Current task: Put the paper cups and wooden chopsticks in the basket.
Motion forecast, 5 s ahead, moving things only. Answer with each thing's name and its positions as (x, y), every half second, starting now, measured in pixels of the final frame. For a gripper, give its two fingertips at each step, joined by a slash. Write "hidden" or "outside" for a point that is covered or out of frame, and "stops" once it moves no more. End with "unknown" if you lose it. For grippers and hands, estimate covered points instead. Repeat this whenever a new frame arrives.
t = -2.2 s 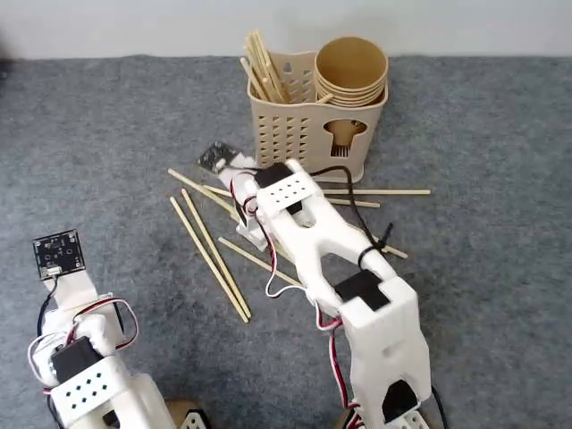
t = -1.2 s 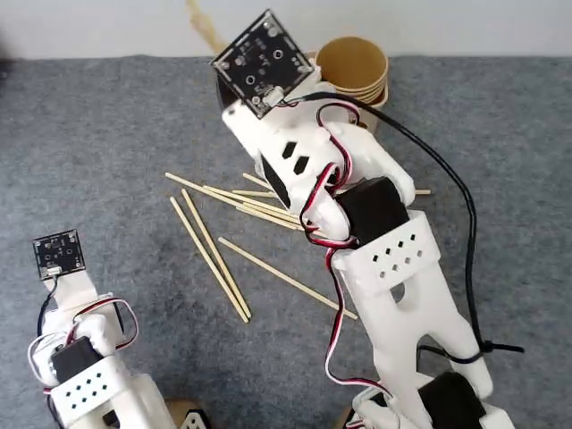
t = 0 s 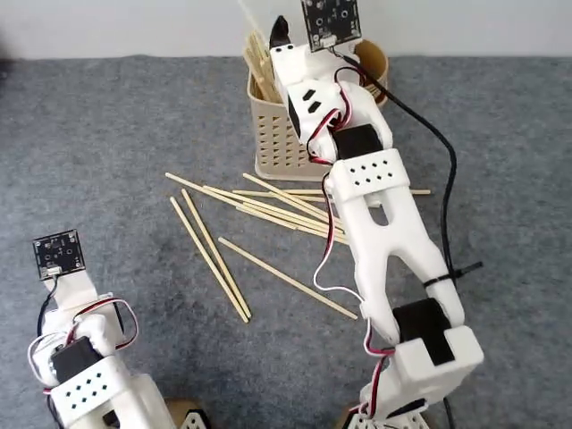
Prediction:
wooden chopstick: (271, 45) (242, 82) (214, 119) (197, 141) stops
wooden chopstick: (288, 278) (288, 278) (288, 278) (287, 279) (287, 280) (283, 267) (276, 161) (286, 60) (291, 63) (277, 91) (277, 92)
left gripper: (97, 315)/(109, 311) (97, 315)/(109, 311) (97, 315)/(109, 311) (97, 315)/(109, 311) (97, 315)/(109, 311) (97, 315)/(109, 311) (97, 315)/(109, 311) (97, 315)/(109, 311) (94, 312)/(107, 308) (85, 298)/(99, 293) (95, 248)/(112, 244)
right gripper: (281, 17)/(311, 18) (274, 84)/(301, 80) (267, 152)/(292, 142) (259, 204)/(280, 191) (248, 235)/(264, 223) (240, 244)/(251, 234) (242, 136)/(253, 128) (260, 24)/(274, 19) (285, 12)/(304, 11) (300, 60)/(331, 56) (342, 134)/(375, 130)

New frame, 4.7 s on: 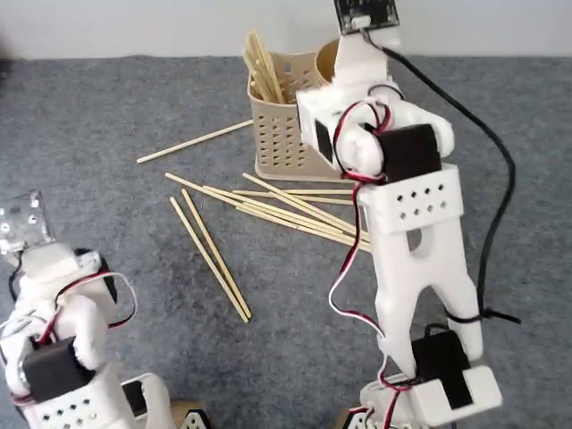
wooden chopstick: (209, 259) (209, 259) (209, 259) (209, 259) (209, 259) (214, 258) (195, 249) (187, 246) (186, 244) (188, 243) (190, 241)
wooden chopstick: (216, 253) (216, 253) (216, 253) (216, 253) (216, 253) (216, 253) (202, 257) (205, 258) (204, 258) (201, 258) (198, 258)
left gripper: (76, 279)/(91, 273) (107, 228)/(125, 225) (170, 241)/(198, 243) (179, 236)/(211, 231) (185, 243)/(224, 237) (197, 241)/(220, 240) (187, 230)/(198, 229) (161, 190)/(181, 185) (158, 191)/(181, 186) (171, 218)/(191, 215) (184, 245)/(202, 244)
right gripper: (318, 105)/(350, 100) (357, 154)/(391, 150) (379, 150)/(413, 149) (379, 150)/(413, 149) (379, 150)/(413, 149) (379, 150)/(413, 149) (379, 150)/(413, 149) (385, 164)/(421, 163) (388, 180)/(424, 178) (388, 197)/(424, 194) (388, 214)/(424, 211)

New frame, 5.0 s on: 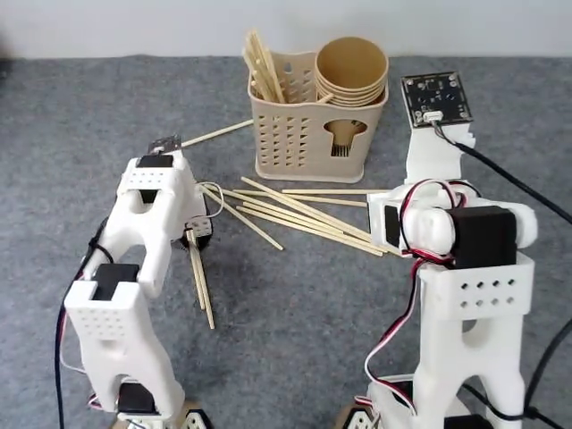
wooden chopstick: (198, 258) (195, 263) (189, 258) (175, 179) (175, 49) (258, 11) (271, 73) (273, 81) (275, 90) stops
left gripper: (184, 245)/(202, 244) (186, 247)/(199, 246) (181, 240)/(192, 240) (164, 154)/(176, 151) (157, 25)/(168, 20) (243, 0)/(254, 0) (253, 5)/(271, 3) (162, 72)/(182, 68) (72, 139)/(94, 133) (43, 198)/(68, 191) (47, 222)/(71, 214)
right gripper: (388, 214)/(424, 211) (388, 214)/(424, 211) (388, 214)/(424, 211) (391, 220)/(429, 215) (390, 232)/(431, 228) (388, 261)/(429, 254) (384, 259)/(424, 251) (360, 261)/(395, 249) (335, 263)/(366, 247) (299, 259)/(324, 241) (281, 247)/(302, 228)

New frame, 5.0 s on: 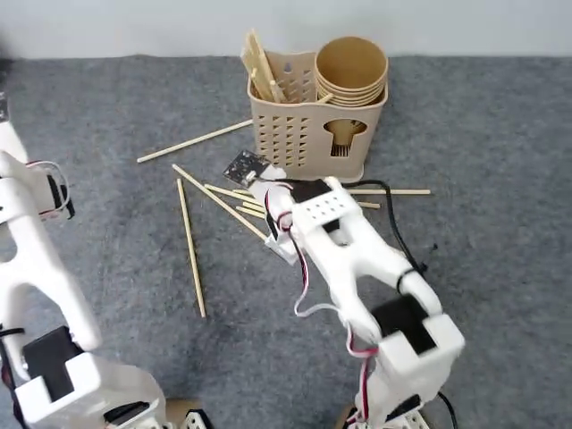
wooden chopstick: (273, 209) (273, 206) (275, 203) (270, 207) (265, 212) (262, 214) (262, 215) (256, 203) (232, 139) (261, 64) (293, 42)
wooden chopstick: (315, 227) (315, 225) (314, 226) (311, 229) (308, 233) (306, 237) (303, 241) (296, 235) (275, 189) (286, 105) (299, 66)
wooden chopstick: (309, 231) (309, 231) (309, 231) (308, 233) (307, 235) (306, 240) (304, 246) (300, 244) (288, 206) (291, 273) (292, 286)
left gripper: (47, 222)/(71, 214) (32, 257)/(55, 250) (49, 272)/(69, 265) (69, 280)/(87, 274) (89, 287)/(105, 283) (105, 295)/(120, 292) (120, 302)/(135, 301) (132, 308)/(147, 308) stops
right gripper: (281, 247)/(302, 228) (280, 232)/(299, 213) (282, 228)/(299, 206) (282, 229)/(296, 211) (282, 229)/(292, 217) (281, 232)/(290, 221) (280, 236)/(289, 225) (276, 230)/(285, 219) (263, 188)/(273, 177) (248, 69)/(264, 61) (272, 9)/(289, 8)

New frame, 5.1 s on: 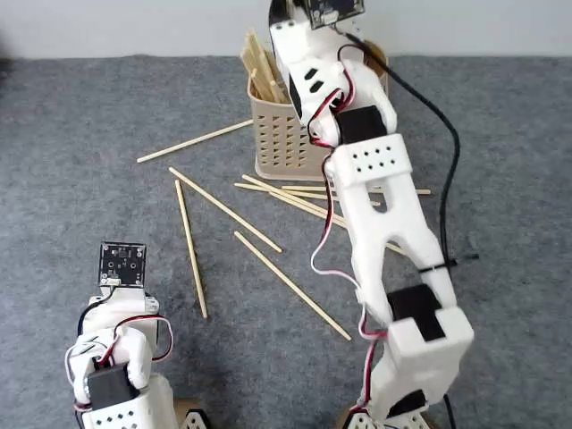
wooden chopstick: (299, 40) hidden (299, 81) (293, 86) (283, 89) hidden (284, 89) stops
wooden chopstick: (302, 61) hidden hidden (285, 90) (282, 92) hidden (283, 92) stops
left gripper: (132, 308)/(147, 308) (132, 308)/(147, 308) (132, 308)/(147, 308) (125, 307)/(139, 306) (92, 296)/(106, 292) (91, 259)/(108, 259) (111, 204)/(130, 212) (138, 168)/(160, 182) (140, 154)/(164, 168) (144, 156)/(164, 173) (150, 171)/(166, 188)
right gripper: (279, 0)/(296, 0) (288, 32)/(320, 30) (213, 72)/(245, 62) (192, 83)/(223, 75) (200, 122)/(233, 110) (296, 160)/(332, 147) (362, 189)/(402, 181) (372, 215)/(414, 210) (374, 220)/(415, 215) stops

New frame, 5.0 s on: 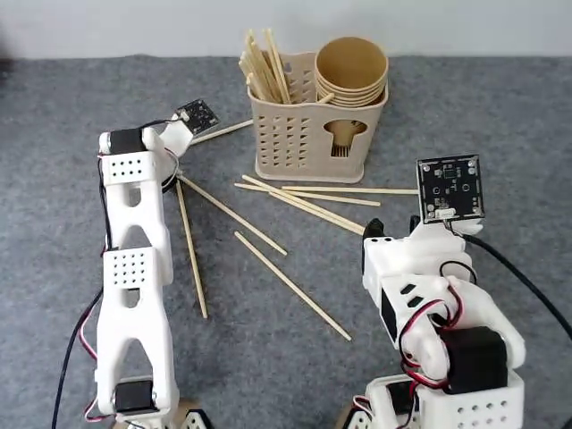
wooden chopstick: (197, 141) (197, 141) (199, 147) (202, 154) (203, 157) (203, 157) (202, 151) (202, 147) stops
left gripper: (150, 171)/(166, 188) (139, 154)/(157, 165) (143, 157)/(159, 167) (144, 156)/(159, 170) (141, 155)/(158, 168) (134, 159)/(152, 168) (139, 170)/(152, 178) (147, 176)/(161, 189) (148, 175)/(170, 195) (150, 175)/(169, 193) (150, 173)/(160, 182)

